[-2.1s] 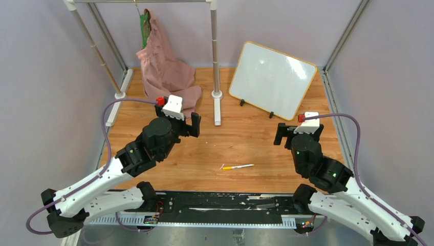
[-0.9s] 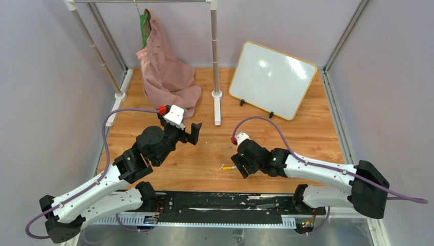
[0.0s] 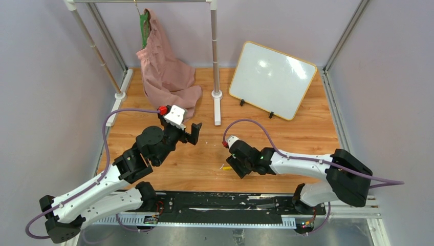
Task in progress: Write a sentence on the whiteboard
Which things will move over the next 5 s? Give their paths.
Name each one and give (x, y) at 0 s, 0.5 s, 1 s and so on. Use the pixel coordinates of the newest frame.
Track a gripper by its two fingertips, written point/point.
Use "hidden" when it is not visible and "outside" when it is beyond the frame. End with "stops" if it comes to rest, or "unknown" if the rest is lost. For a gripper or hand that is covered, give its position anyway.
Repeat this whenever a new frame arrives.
yellow-framed whiteboard: (273, 80) (273, 80) (273, 80) (273, 80) (273, 80) (273, 80) (273, 80) (274, 86) (275, 97) (275, 108) (269, 117)
yellow marker cap: (227, 168) (229, 163) (232, 155) stops
robot's left gripper: (180, 111)/(201, 122) (180, 111)/(201, 122) (180, 111)/(201, 122) (179, 111)/(201, 122) (175, 110)/(197, 120) (175, 110)/(197, 120) (176, 110)/(198, 120) (177, 111)/(199, 121) (180, 112)/(201, 122) (190, 117)/(210, 128) (196, 120)/(215, 132)
robot's right gripper: (238, 171)/(245, 163) (243, 166)/(244, 165) (254, 160)/(256, 159) (265, 135)/(277, 138) (264, 122)/(274, 126) (267, 120)/(274, 123) (270, 116)/(273, 118) (272, 119)/(274, 120) (277, 133)/(279, 134) (273, 150)/(276, 151) (271, 158)/(273, 159)

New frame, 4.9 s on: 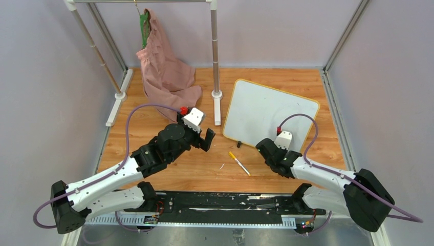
yellow-framed whiteboard: (271, 116) (261, 122) (246, 122) (229, 120) stops
robot's left gripper: (196, 120)/(215, 132) (197, 120)/(215, 133) (196, 120)/(214, 132) (193, 118)/(212, 130) (193, 118)/(212, 131) (192, 117)/(211, 130) (190, 116)/(209, 129) stops
robot's right gripper: (271, 158)/(274, 158) (267, 162)/(269, 162) (256, 159)/(259, 159) (244, 154)/(247, 154) (241, 154)/(246, 153) (243, 167)/(252, 163) (244, 175)/(253, 168) (242, 173)/(243, 172) (238, 177)/(245, 174) (232, 172)/(234, 171) (240, 174)/(240, 174)

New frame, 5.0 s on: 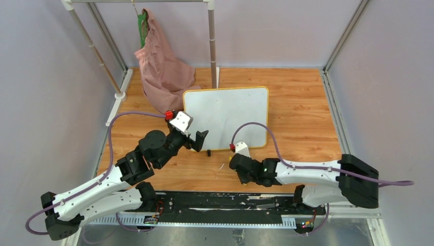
white marker pen: (238, 169) (239, 165) (234, 150) (225, 139) (222, 137) (220, 140) (220, 140) (219, 139) (218, 144) (218, 147) (222, 148)
yellow marker cap: (231, 159) (233, 152) (229, 136) (220, 123) (217, 121) (215, 124) (216, 124) (214, 124) (212, 128) (210, 130) (214, 132)
robot's left gripper: (188, 116)/(208, 129) (183, 115)/(203, 127) (181, 113)/(199, 121) (185, 118)/(200, 122) (204, 120)/(217, 129) (216, 124)/(223, 129) (218, 124)/(220, 125) (216, 124)/(217, 124) (215, 128)/(215, 130) stops
robot's right gripper: (240, 174)/(240, 174) (242, 168)/(242, 168) (236, 152)/(236, 152) (227, 142)/(227, 142) (224, 141)/(224, 141) (222, 143)/(222, 143) (222, 144)/(223, 144) (217, 148)/(225, 138) (209, 144)/(213, 137) (211, 145)/(211, 144) (215, 148)/(215, 147)

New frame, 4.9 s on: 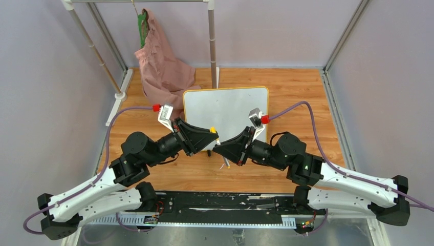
white marker pen: (221, 148) (224, 149) (230, 153) (243, 153) (262, 151) (265, 153) (264, 154) (264, 154) (263, 155) (255, 155) (232, 154)
yellow marker cap: (214, 132) (217, 132) (207, 112) (202, 105) hidden hidden hidden hidden hidden (180, 159) (180, 159)
robot's left gripper: (215, 130)/(216, 131) (219, 130)/(220, 131) (213, 113)/(214, 114) (200, 110)/(201, 111) (182, 147)/(184, 147) (176, 158)/(178, 158) (177, 159)/(179, 159) (177, 160)/(180, 159) (172, 161)/(183, 158) (182, 129)/(194, 131) (205, 133)/(206, 147)
robot's right gripper: (214, 147)/(214, 147) (217, 148)/(218, 147) (222, 151)/(222, 151) (240, 147)/(241, 146) (258, 148)/(258, 147) (260, 149)/(261, 149) (261, 149)/(261, 149) (260, 149)/(261, 149) (260, 150)/(261, 149) (249, 151)/(249, 151) (222, 158)/(222, 157)

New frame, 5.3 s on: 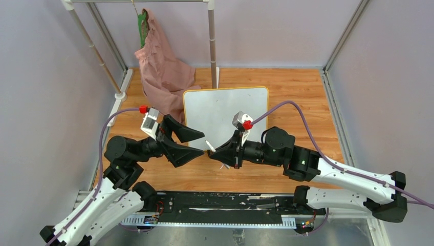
white marker pen: (217, 154) (215, 154) (212, 154) (212, 154) (208, 136) (193, 116) (185, 109) (187, 110) (190, 111) (195, 115) (195, 115)
robot's left gripper: (204, 135)/(204, 150) (206, 135)/(206, 147) (207, 139)/(207, 144) (208, 143)/(208, 144) (200, 125)/(200, 126) (179, 106)/(179, 106) (170, 102)/(169, 102) (171, 102)/(171, 102) (175, 103)/(174, 103) (179, 103)/(176, 104) (184, 105)/(181, 106)
robot's right gripper: (210, 154)/(211, 153) (204, 153)/(205, 152) (204, 153)/(204, 153) (204, 154)/(204, 153) (210, 152)/(215, 138) (210, 132)/(216, 119) (191, 119)/(198, 105) (189, 113)/(194, 104) (189, 107)/(190, 106) (192, 112)/(193, 110) (196, 111)/(197, 109)

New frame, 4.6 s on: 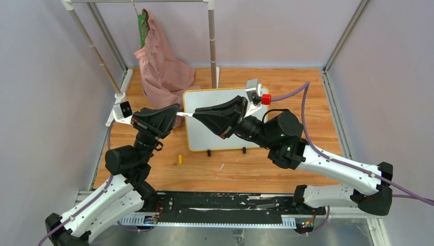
white marker pen: (196, 116) (195, 114) (193, 113) (194, 113) (194, 113) (194, 114) (194, 114) (198, 115) (203, 117) stops
robot's left gripper: (180, 104)/(178, 105) (183, 106)/(182, 107) (179, 106)/(179, 106) (180, 106)/(179, 106) (180, 106)/(179, 106) (180, 106)/(179, 106) (180, 106)/(179, 106) (177, 107)/(169, 115) (197, 108)/(193, 115) (191, 111)/(190, 112) (189, 112)/(189, 112)
robot's right gripper: (194, 112)/(195, 111) (196, 111)/(197, 109) (192, 119)/(196, 110) (186, 116)/(188, 109) (185, 114)/(187, 110) (186, 112)/(187, 110) (186, 112)/(187, 110) (206, 114)/(207, 112) (204, 116)/(205, 114) (198, 115)/(198, 113) (195, 117)/(197, 114)

